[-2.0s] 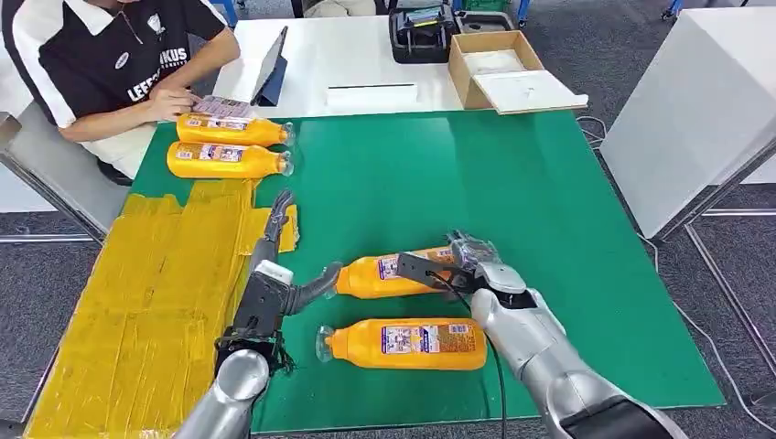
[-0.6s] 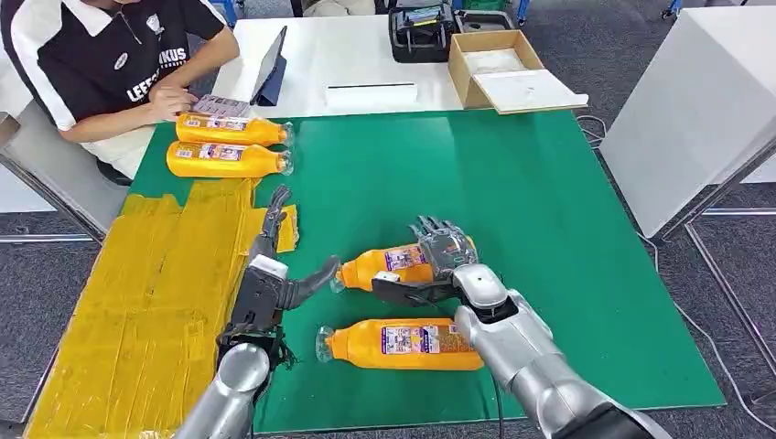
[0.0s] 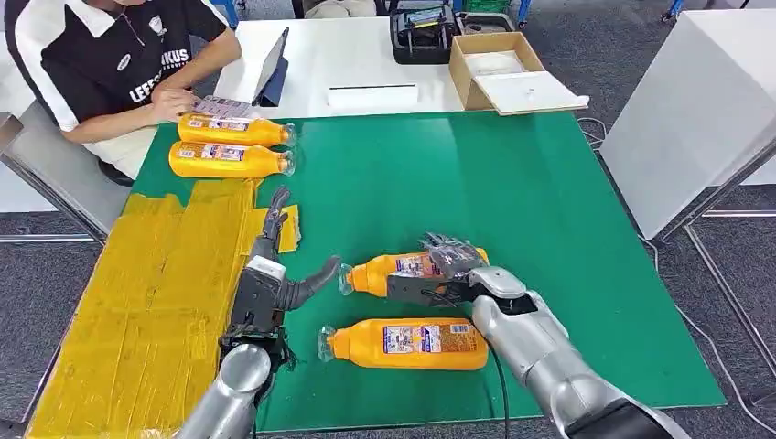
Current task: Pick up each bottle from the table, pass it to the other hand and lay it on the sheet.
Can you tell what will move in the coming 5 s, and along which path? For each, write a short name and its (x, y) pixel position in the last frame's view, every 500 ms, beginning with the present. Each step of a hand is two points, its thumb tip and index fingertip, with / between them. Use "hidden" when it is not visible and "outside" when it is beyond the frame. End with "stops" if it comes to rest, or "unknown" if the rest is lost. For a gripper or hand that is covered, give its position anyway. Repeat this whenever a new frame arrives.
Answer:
orange detergent bottle: (416, 273) (416, 265) (410, 241) (401, 207) (392, 210) (369, 225) (342, 241) (315, 256) (311, 258) (316, 246) (313, 211)
left robot hand: (336, 258)/(286, 188) (326, 267)/(273, 199) (308, 278)/(253, 213) (319, 295)/(275, 225) (339, 292)/(298, 218) (336, 282)/(294, 208) (328, 270)/(285, 198) (319, 258)/(276, 188) (313, 254)/(270, 182) (313, 252)/(268, 182) (321, 251)/(271, 191)
right robot hand: (427, 286)/(421, 240) (427, 280)/(429, 232) (417, 263)/(425, 222) (415, 250)/(436, 196) (406, 255)/(430, 199) (384, 269)/(405, 210) (359, 284)/(376, 223) (335, 300)/(348, 236) (332, 301)/(344, 236) (336, 290)/(351, 224) (336, 261)/(354, 194)

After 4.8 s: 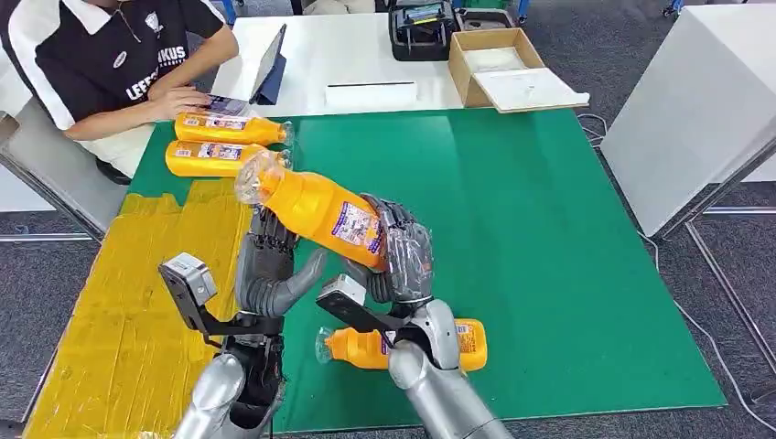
orange detergent bottle: (324, 215) (297, 205) (245, 236) (241, 246) (247, 253) (255, 254) (236, 251) (222, 259) (204, 275) (220, 285) (242, 290)
left robot hand: (324, 252)/(274, 192) (318, 249)/(267, 189) (299, 246)/(255, 182) (287, 250)/(256, 204) (288, 255)/(263, 217) (291, 252)/(267, 216) (271, 245)/(243, 213) (257, 255)/(230, 222) (234, 285)/(219, 239) (244, 305)/(241, 253) (265, 309)/(267, 261)
right robot hand: (346, 262)/(363, 195) (323, 260)/(341, 192) (287, 287)/(289, 215) (283, 291)/(284, 222) (286, 296)/(288, 229) (306, 294)/(319, 223) (358, 289)/(403, 212) (399, 310)/(457, 229) (420, 338)/(472, 256) (436, 354)/(483, 273) (433, 357)/(474, 274)

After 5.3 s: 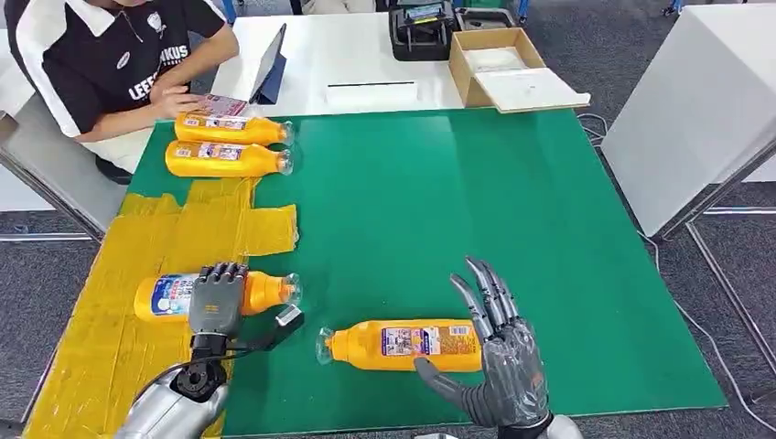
orange detergent bottle: (216, 295) (224, 271) (230, 253) (228, 258) (226, 257) (213, 217) (205, 196) stops
orange detergent bottle: (404, 344) (404, 344) (404, 344) (404, 344) (404, 344) (405, 340) (403, 331) (400, 323) (396, 315) (394, 307) (393, 298)
left robot hand: (244, 309)/(245, 266) (259, 291)/(263, 249) (277, 279)/(279, 235) (301, 290)/(283, 227) (313, 284)/(276, 221) (314, 285)/(276, 222) (312, 282)/(273, 219) (310, 278)/(269, 216) (314, 268)/(272, 206) (315, 263)/(271, 199) (315, 259)/(270, 195)
right robot hand: (420, 361)/(453, 276) (424, 361)/(458, 276) (426, 365)/(458, 279) (422, 381)/(451, 296) (436, 375)/(468, 303) (439, 364)/(468, 293) (436, 348)/(448, 276) (434, 332)/(426, 261) (423, 331)/(422, 267) (422, 320)/(421, 259) (422, 312)/(420, 256)
human hand on the left: (188, 89)/(210, 101) (190, 90)/(211, 101) (192, 91)/(212, 102) (183, 97)/(200, 110) (156, 151)/(155, 171) (169, 195)/(159, 232) (177, 137)/(183, 164) (195, 85)/(212, 96) (210, 86)/(232, 101) (203, 91)/(219, 103) (199, 98)/(213, 107)
human hand on the right: (161, 87)/(152, 102) (161, 87)/(152, 102) (161, 87)/(152, 102) (165, 91)/(155, 105) (180, 107)/(172, 118) (182, 108)/(173, 118) (175, 100)/(165, 111) (166, 91)/(155, 103) (167, 93)/(155, 105) stops

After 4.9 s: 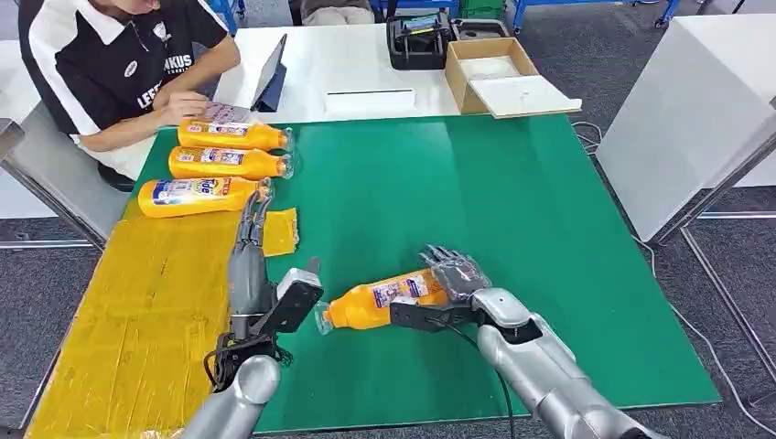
orange detergent bottle: (393, 300) (393, 292) (393, 291) (392, 287) (384, 275) (377, 262) (373, 253) (372, 247) (371, 241) (348, 249) (327, 250)
left robot hand: (315, 258)/(270, 194) (313, 260)/(268, 197) (312, 261)/(267, 198) (308, 266)/(263, 204) (317, 302)/(273, 235) (326, 339)/(283, 265) (344, 345)/(300, 272) (367, 329)/(320, 262) (390, 314)/(341, 252) (393, 297)/(356, 209) (377, 273)/(350, 200)
right robot hand: (422, 312)/(421, 253) (422, 312)/(416, 264) (422, 310)/(417, 264) (421, 308)/(417, 262) (406, 307)/(419, 256) (391, 305)/(421, 250) (386, 301)/(422, 244) (386, 295)/(421, 238) (387, 289)/(421, 232) (375, 300)/(396, 232) (361, 302)/(377, 234)

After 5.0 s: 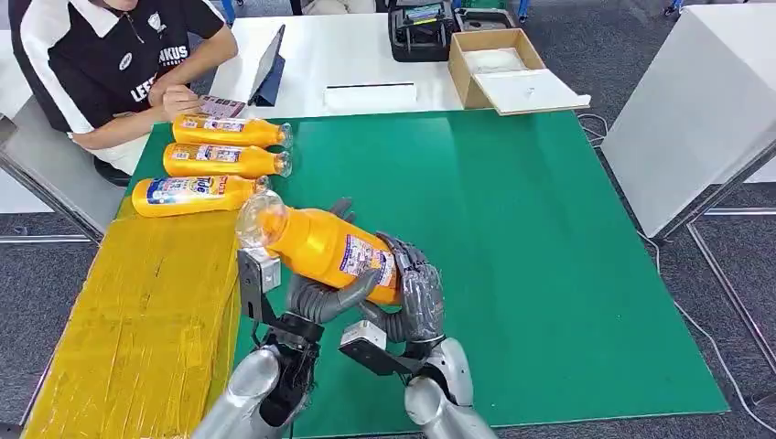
orange detergent bottle: (327, 250) (333, 256) (340, 263) (343, 266) (343, 265) (344, 264) (343, 263) (342, 262) (305, 269) (211, 289) (162, 310)
left robot hand: (377, 273)/(350, 200) (355, 258)/(339, 200) (333, 243)/(327, 199) (321, 233)/(322, 209) (322, 231)/(324, 221) (322, 229)/(325, 219) (321, 228)/(324, 218) (310, 229)/(317, 217) (273, 238)/(277, 228) (209, 263)/(194, 258) (202, 285)/(179, 278)
right robot hand: (361, 302)/(377, 234) (364, 306)/(382, 242) (367, 310)/(387, 250) (369, 313)/(390, 254) (368, 312)/(392, 249) (367, 309)/(394, 243) (366, 309)/(399, 237) (370, 309)/(410, 236) (386, 323)/(443, 251) (416, 359)/(503, 289) (463, 370)/(554, 308)

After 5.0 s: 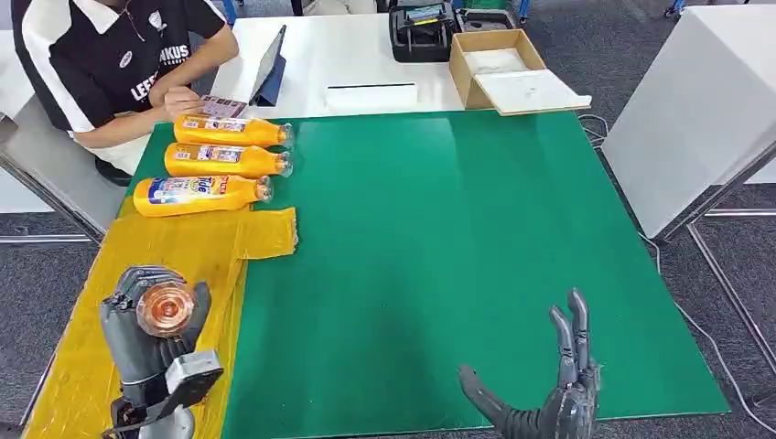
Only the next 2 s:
orange detergent bottle: (162, 310) (182, 304) (201, 297) (203, 290) (193, 282)
left robot hand: (202, 285)/(179, 278) (228, 293)/(214, 270) (253, 300)/(248, 262) (260, 297)/(260, 254) (255, 287)/(258, 248)
right robot hand: (463, 370)/(554, 308) (462, 367)/(549, 302) (461, 364)/(543, 297) (456, 358)/(534, 288) (447, 350)/(524, 277)

